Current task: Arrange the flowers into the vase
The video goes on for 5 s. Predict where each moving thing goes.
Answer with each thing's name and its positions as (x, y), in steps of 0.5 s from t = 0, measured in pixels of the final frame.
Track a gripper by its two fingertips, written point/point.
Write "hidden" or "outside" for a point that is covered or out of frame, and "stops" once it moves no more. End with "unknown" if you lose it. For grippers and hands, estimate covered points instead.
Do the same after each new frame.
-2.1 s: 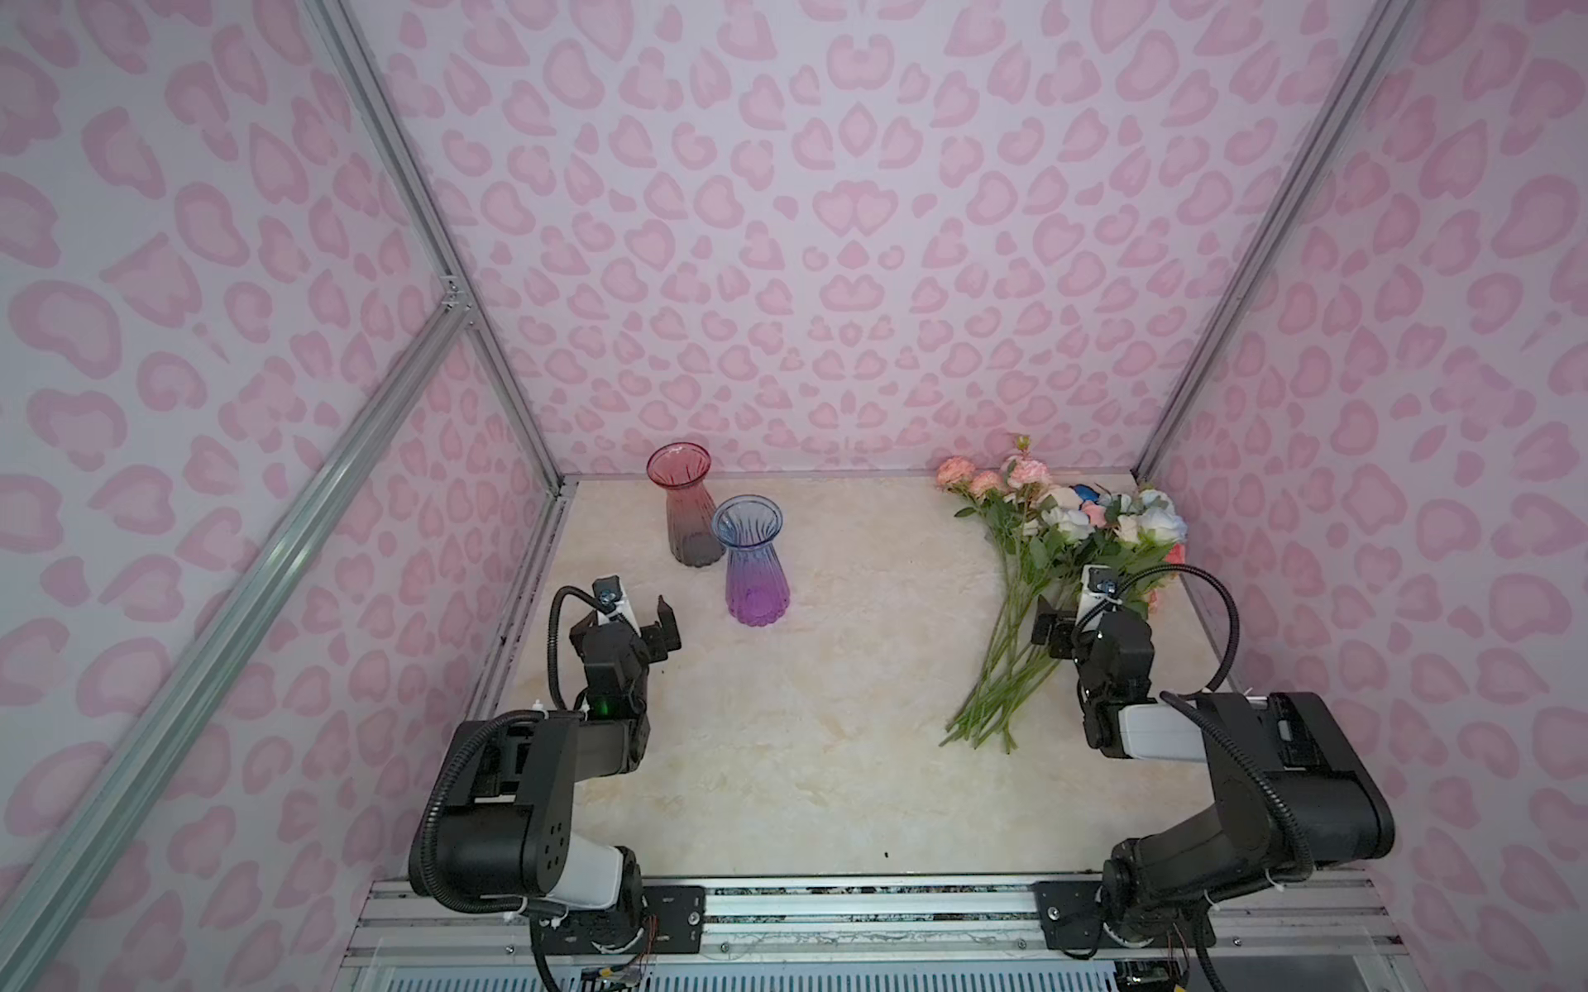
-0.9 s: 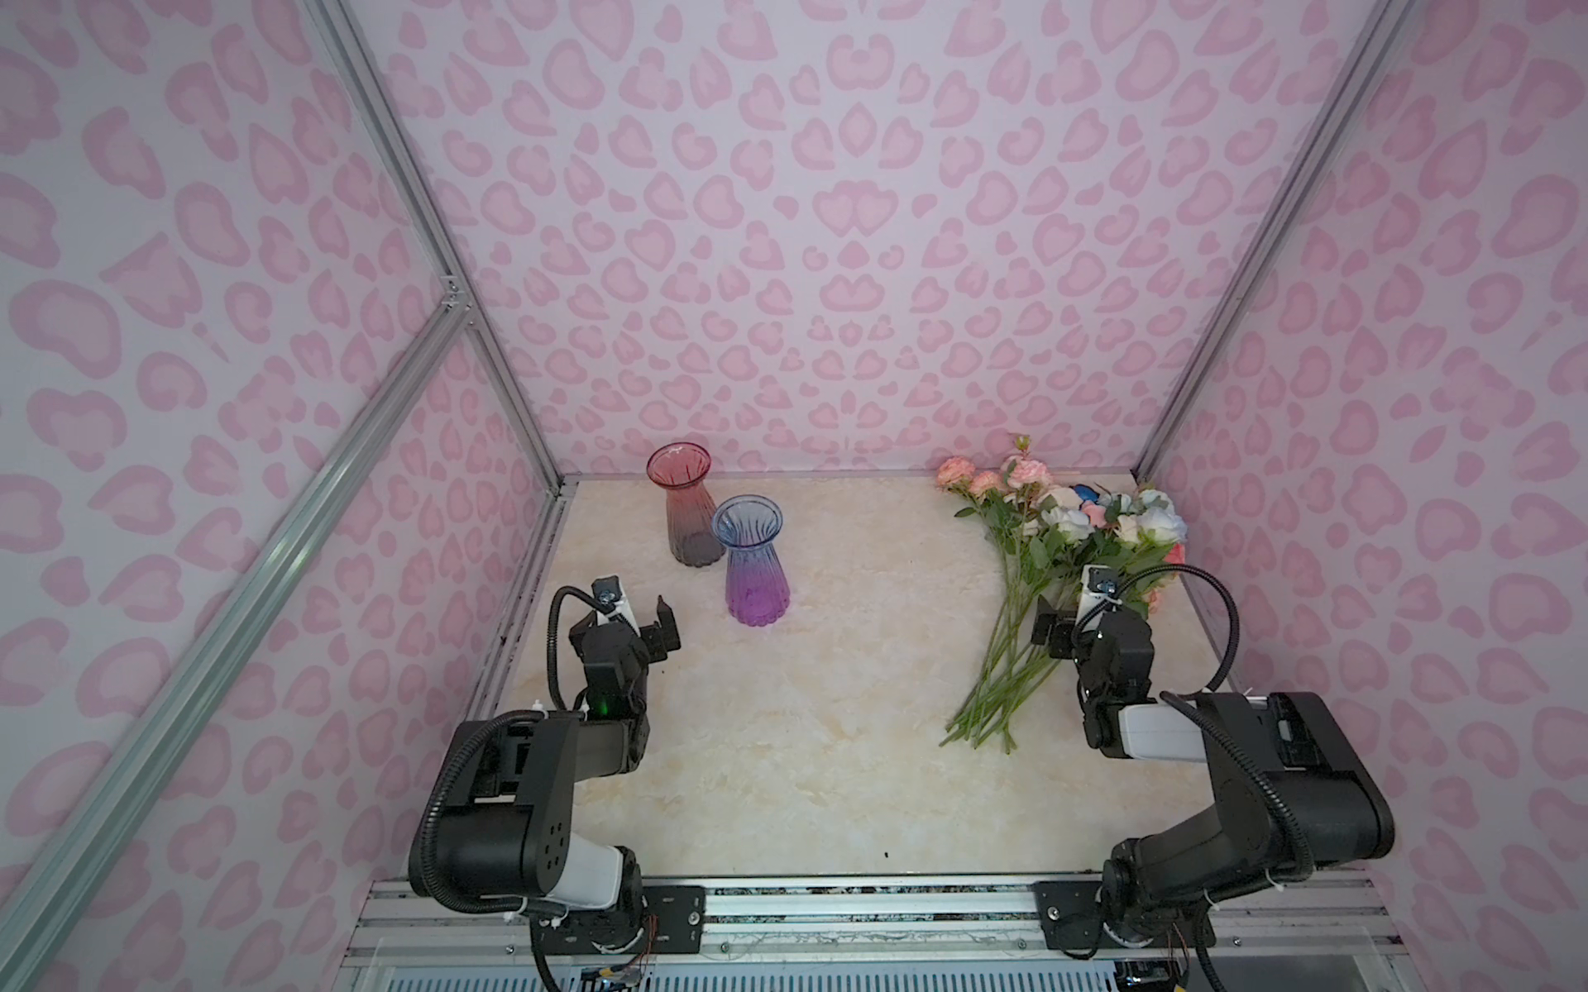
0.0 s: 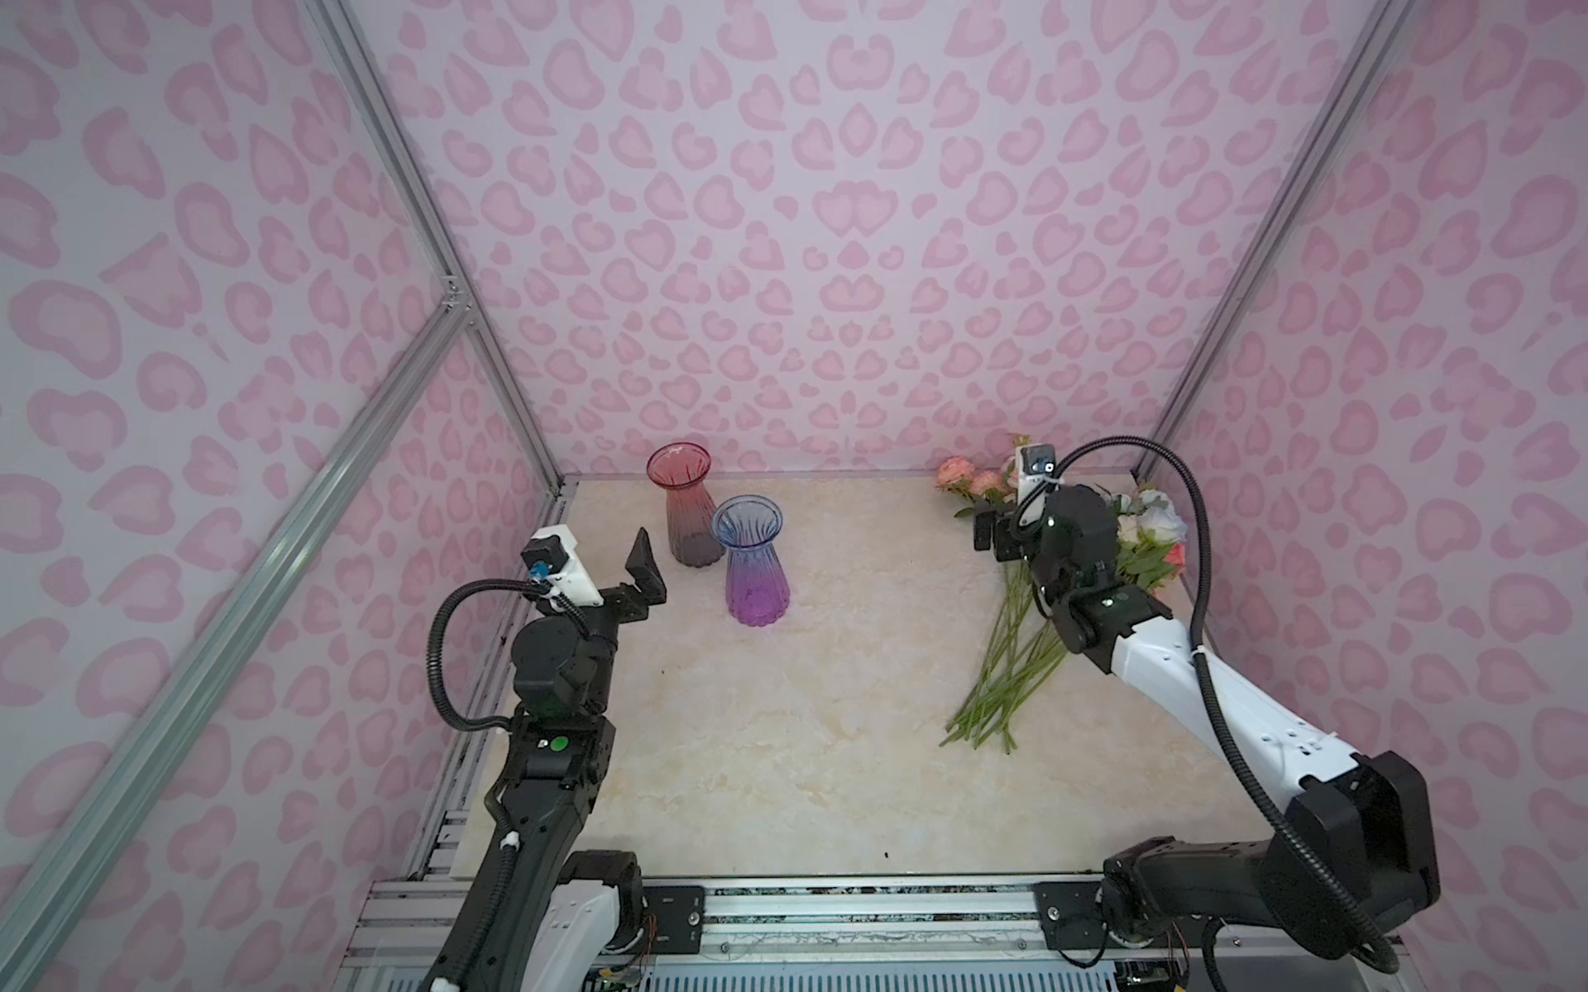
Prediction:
blue-purple glass vase: (754, 560) (754, 560) (754, 560) (754, 560) (753, 559) (752, 558) (753, 561) (761, 563) (800, 596) (845, 630) (858, 630)
robot's left gripper: (570, 543)/(643, 532) (573, 580)/(617, 552) (662, 524)/(694, 507) (701, 525)/(727, 515) (712, 529)/(737, 520) (721, 535)/(736, 530) (725, 538)/(734, 535) (735, 548)/(741, 546) (803, 586)/(810, 584) (826, 616)/(833, 615) (838, 595)/(853, 593)
robot's right gripper: (982, 496)/(1051, 487) (1000, 529)/(1037, 539) (988, 556)/(1026, 563) (1008, 569)/(1049, 575) (1021, 566)/(1063, 574) (1029, 572)/(1072, 580) stops

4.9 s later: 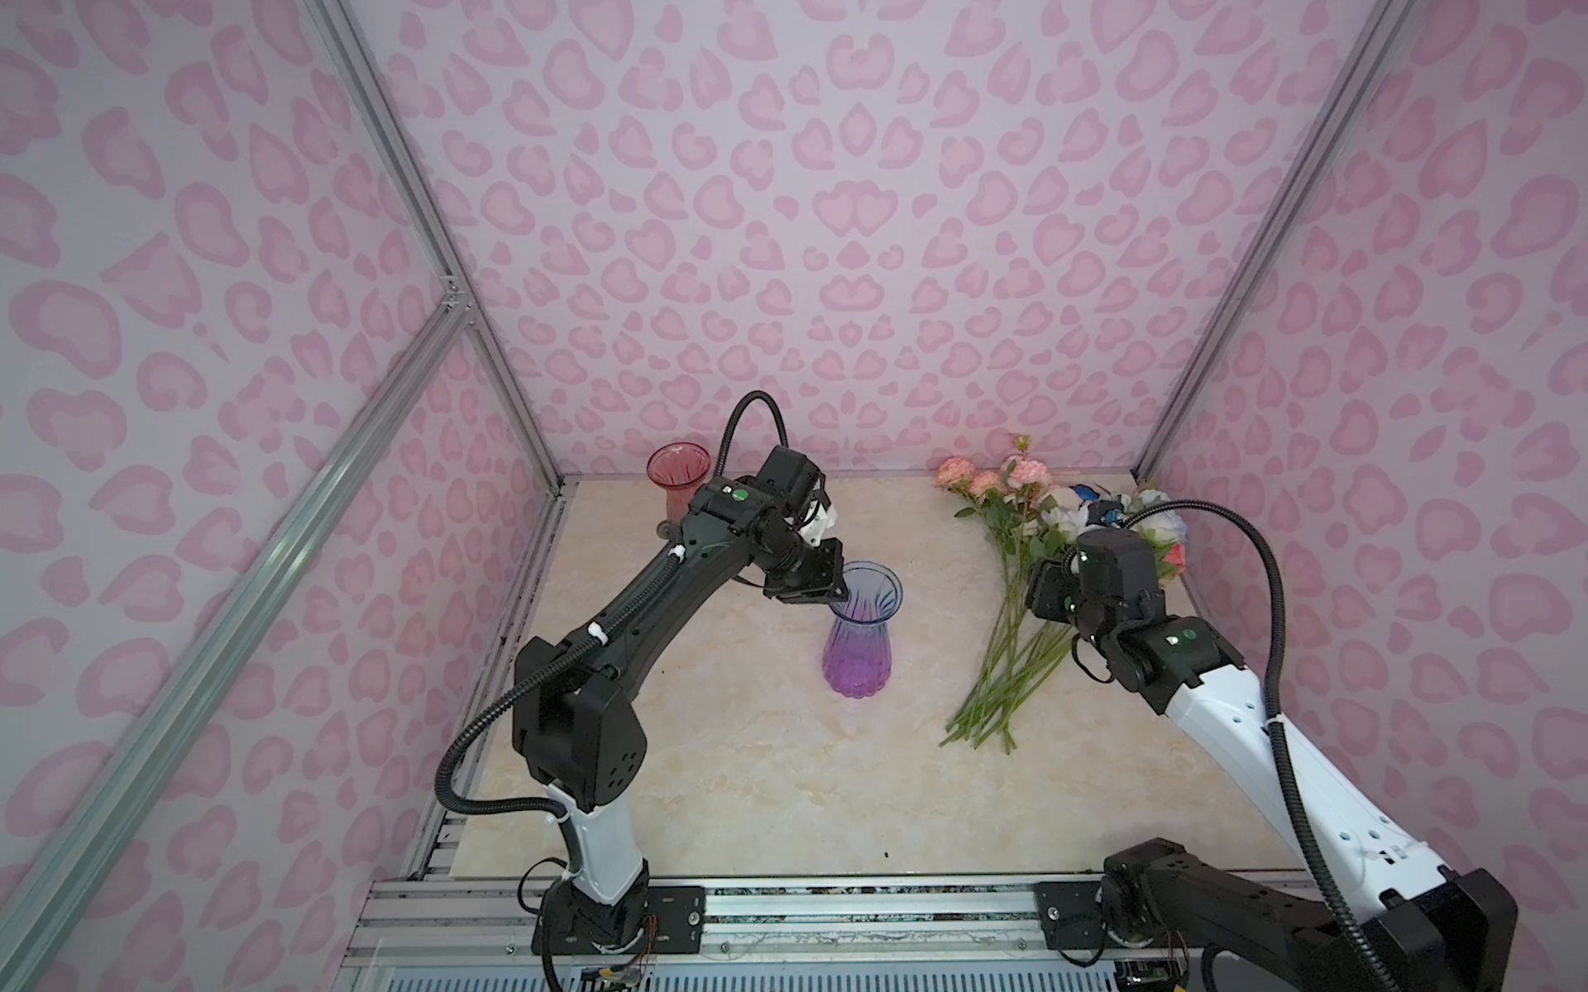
pink peony stem: (1017, 560) (1017, 560) (1017, 560) (1017, 560) (1017, 560) (1017, 560) (1017, 560) (1014, 554) (1010, 532) (990, 524) (943, 565)
robot's left gripper: (836, 599)/(849, 597) (825, 580)/(855, 577) (787, 544)/(834, 543) (667, 622)/(735, 618) (653, 633)/(719, 615) (673, 641)/(736, 621) (688, 636)/(750, 618) stops
robot's right gripper: (1032, 568)/(1076, 577) (1035, 568)/(1080, 576) (1041, 557)/(1084, 564) (1020, 573)/(1044, 577) (1008, 593)/(1022, 595) (1005, 596)/(1014, 598) (1003, 596)/(1009, 598) (1007, 588)/(1008, 589) (1002, 565)/(1003, 565) (993, 575)/(993, 575) (964, 583)/(976, 587)

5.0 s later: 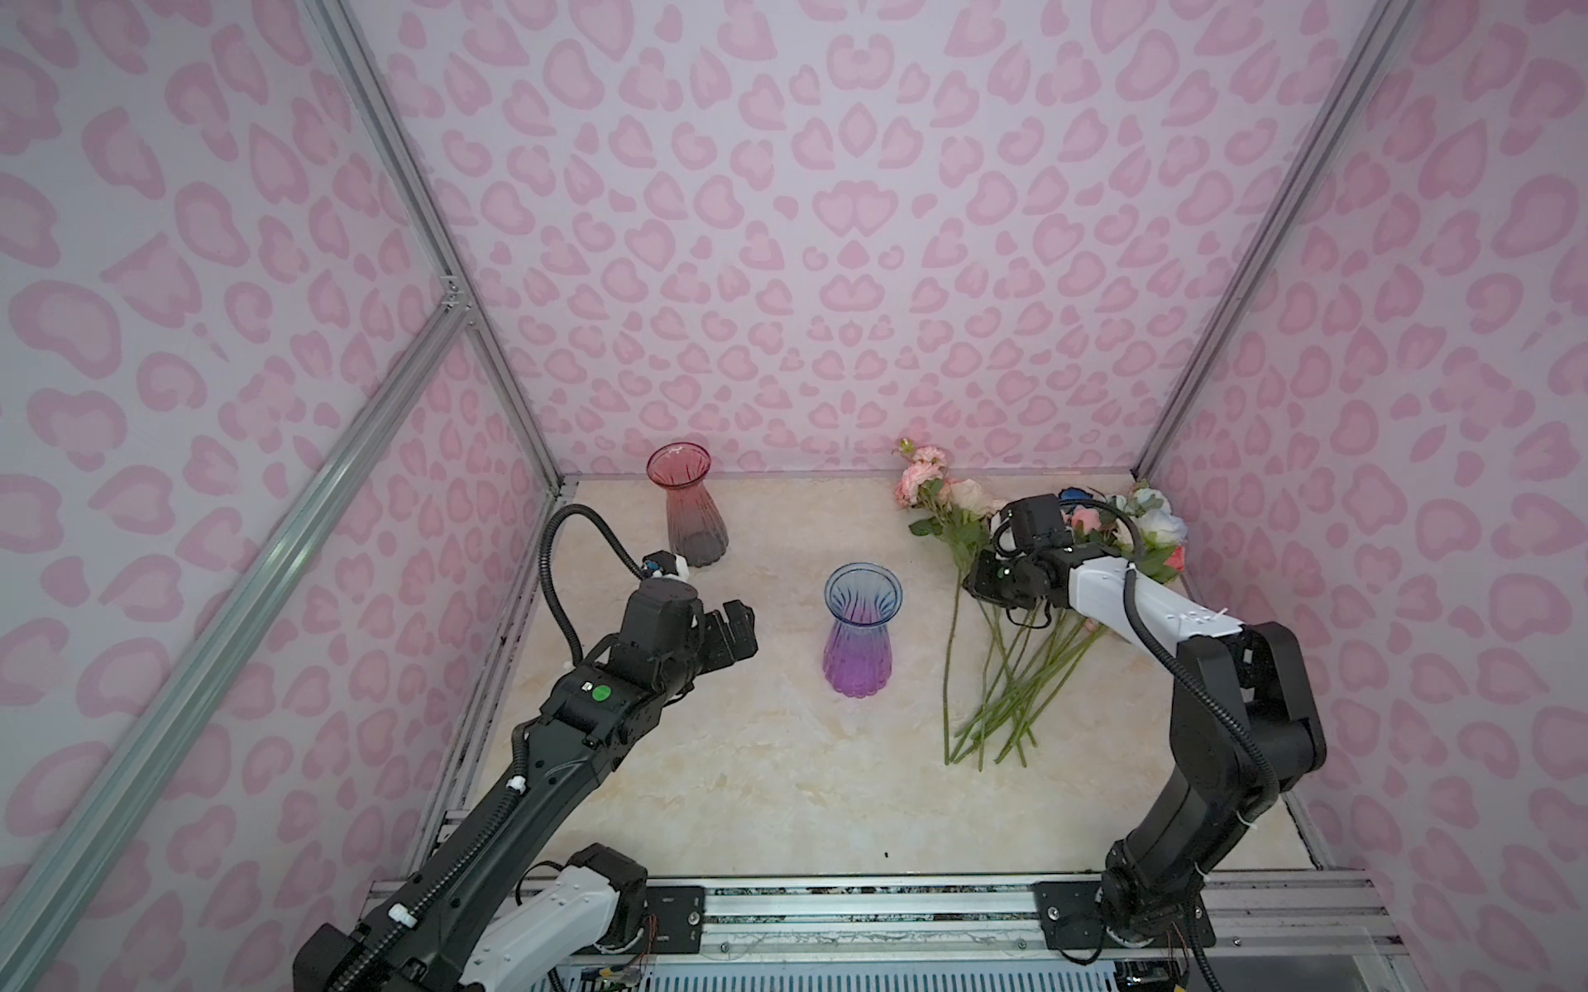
pink peony stem: (943, 565) (943, 565) (945, 565) (948, 556) (969, 500) (1011, 422) (988, 353) (957, 260) (950, 261) (853, 404) (873, 466)
robot's left gripper: (690, 632)/(751, 613) (697, 631)/(758, 613) (698, 630)/(759, 612) (694, 625)/(757, 609) (684, 625)/(748, 608) (686, 625)/(749, 608) (692, 622)/(754, 604) (701, 616)/(761, 603) (717, 601)/(773, 595) stops
robot's right gripper: (964, 583)/(976, 587) (966, 570)/(981, 570) (967, 574)/(970, 574) (970, 580)/(971, 580) (979, 530)/(980, 530) (1007, 495)/(1008, 495) (966, 454)/(967, 454) (940, 398)/(941, 398) (911, 406)/(912, 405) (845, 518)/(846, 517) (846, 534)/(855, 531)

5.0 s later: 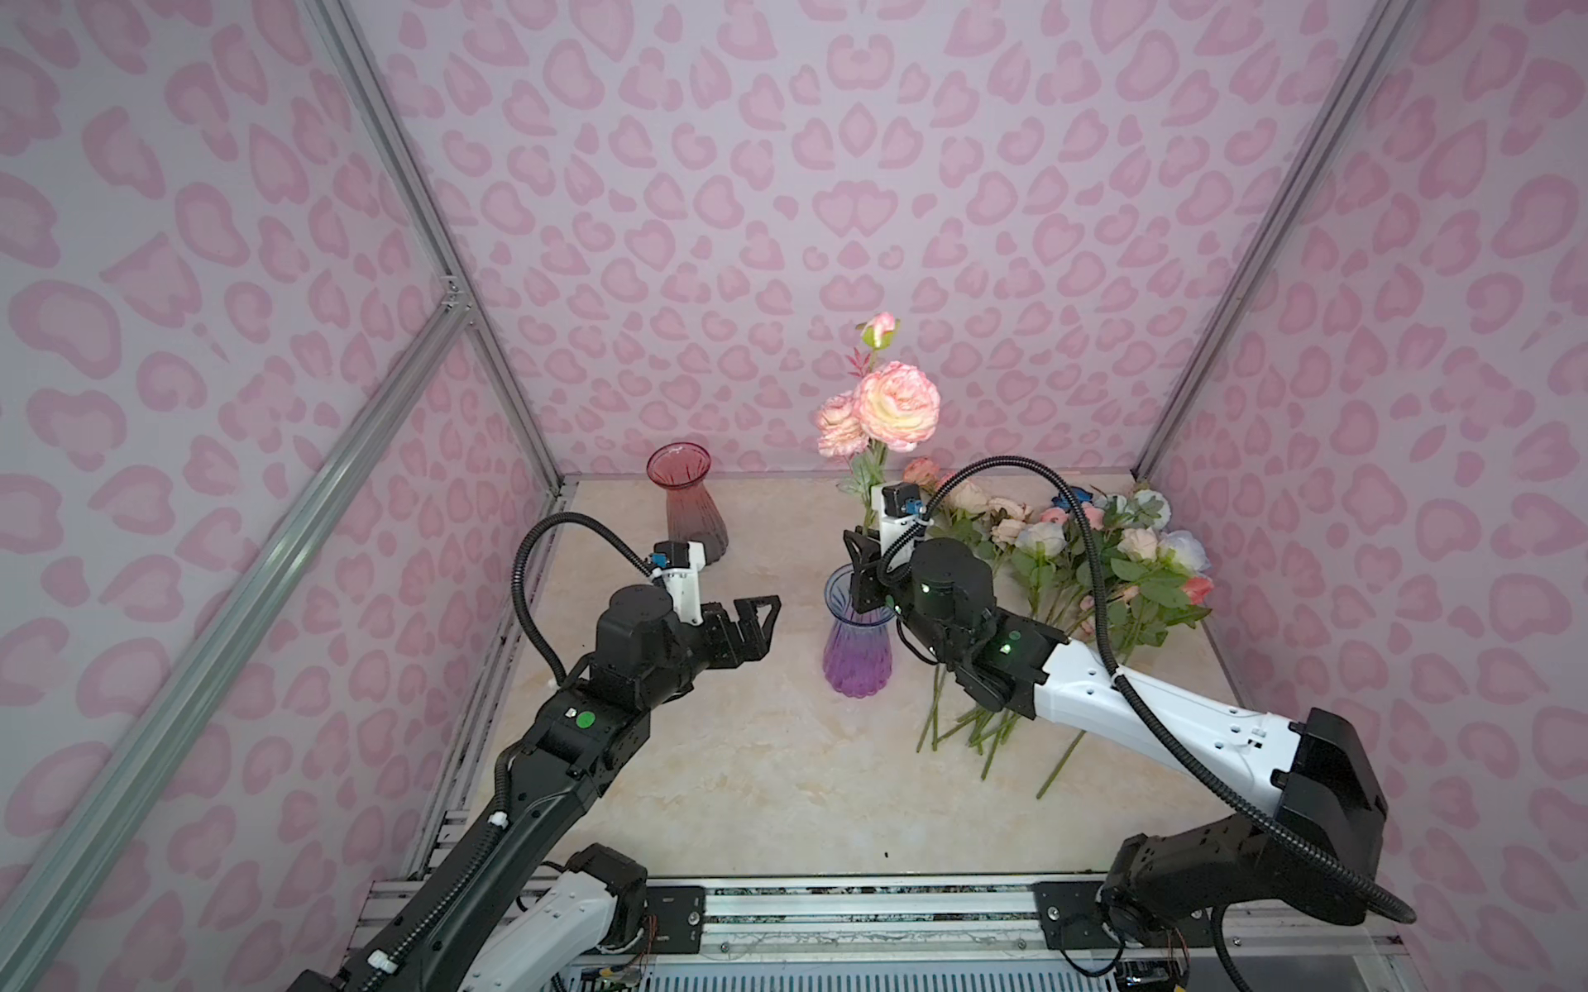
pink peony stem: (873, 466) (913, 461) (945, 461) stops
cream peony stem: (1007, 593) (1007, 593) (1007, 593) (1007, 593) (1006, 593) (1002, 593) (997, 593) (990, 580) (997, 538) (1067, 463) (1089, 386)
robot's right gripper: (846, 534)/(855, 531) (866, 536)/(886, 532) (888, 541)/(917, 536) (908, 553)/(941, 547) (1005, 571)/(1031, 574) (983, 584)/(1005, 593) (988, 591)/(997, 596) (988, 568)/(989, 568) (994, 536)/(995, 536) (1065, 499)/(1066, 499) (1080, 455)/(1081, 455)

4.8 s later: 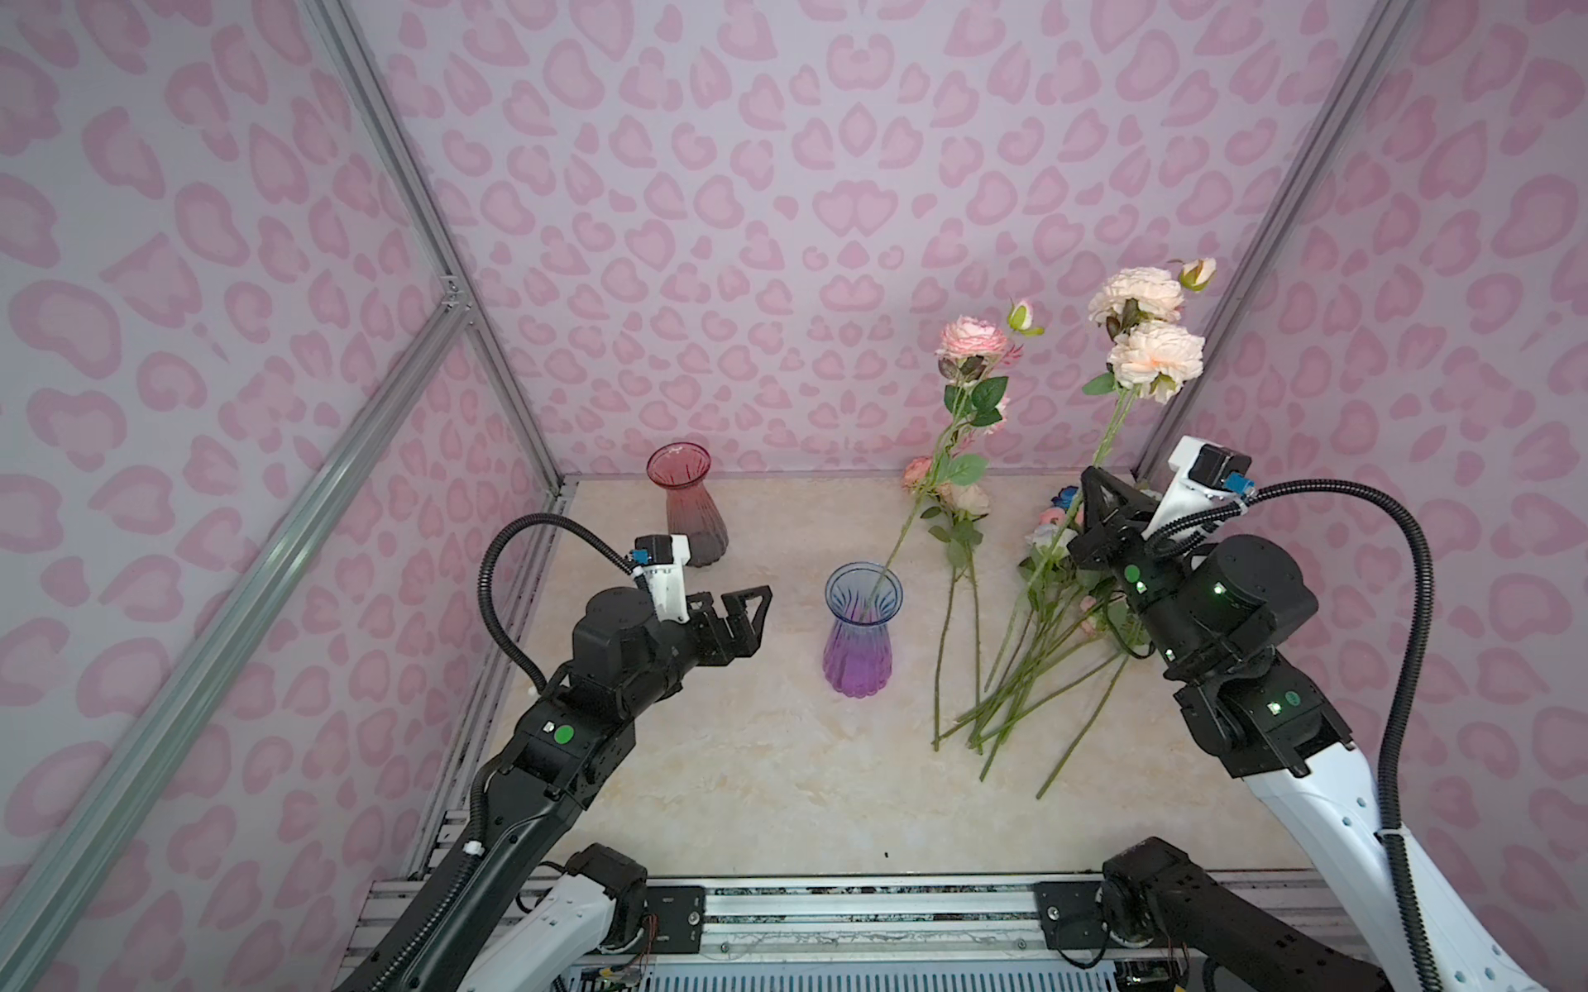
cream peony stem: (1117, 414) (1049, 345) (962, 317) (881, 380) (846, 484) (802, 497) (788, 502) stops
robot's right gripper: (1086, 471)/(1087, 471) (1050, 418)/(1051, 417) (926, 395)/(927, 395) (872, 458)/(873, 458) (853, 536)/(855, 535) (834, 557)/(851, 549) (854, 549)/(875, 539) (1031, 537)/(1056, 537) (1007, 560)/(1024, 565) (969, 570)/(985, 573) (972, 575)/(972, 575)

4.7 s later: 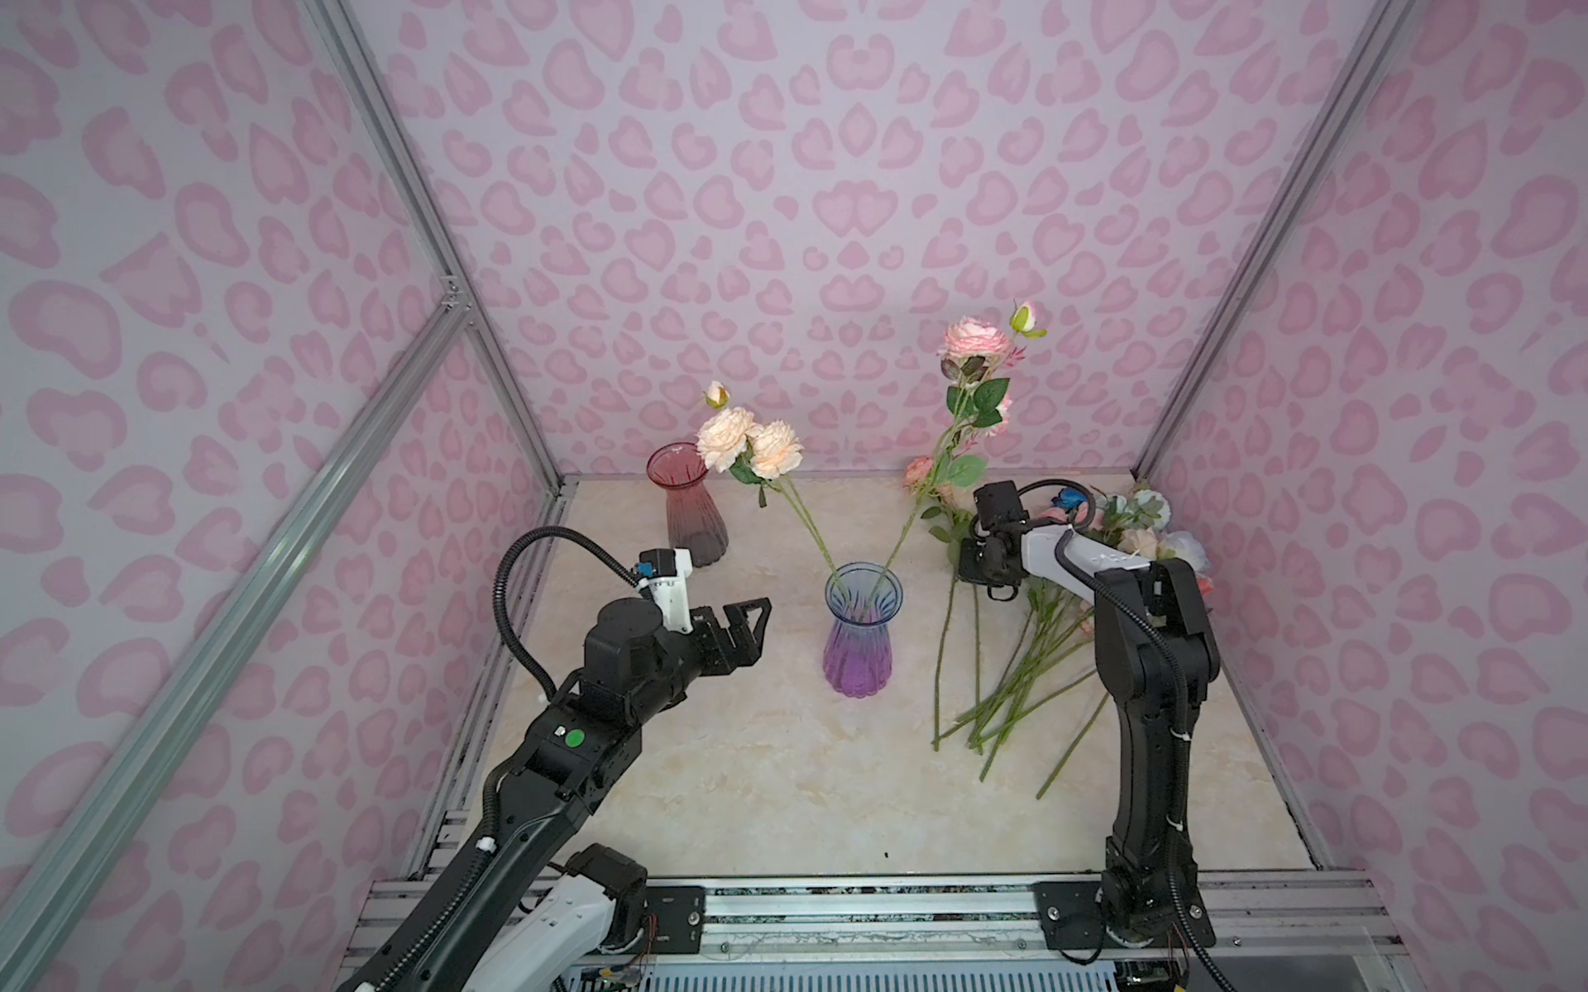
white rose: (958, 590) (973, 585) (988, 580) (1001, 577) (985, 593) (983, 593) (979, 593) (984, 591) (993, 574) (1048, 512) (1073, 423)
coral rose: (958, 568) (982, 554) (1007, 541) (1027, 531) (995, 575) stops
robot's right gripper: (968, 572)/(977, 573) (981, 561)/(982, 561) (1019, 526)/(1020, 526) (1032, 552)/(1033, 552) (1021, 574)/(1024, 574) (987, 563)/(1001, 568) (978, 589)/(989, 593) (981, 581)/(981, 581) (981, 560)/(982, 561) (1021, 529)/(1022, 529) (1059, 463)/(1060, 463)

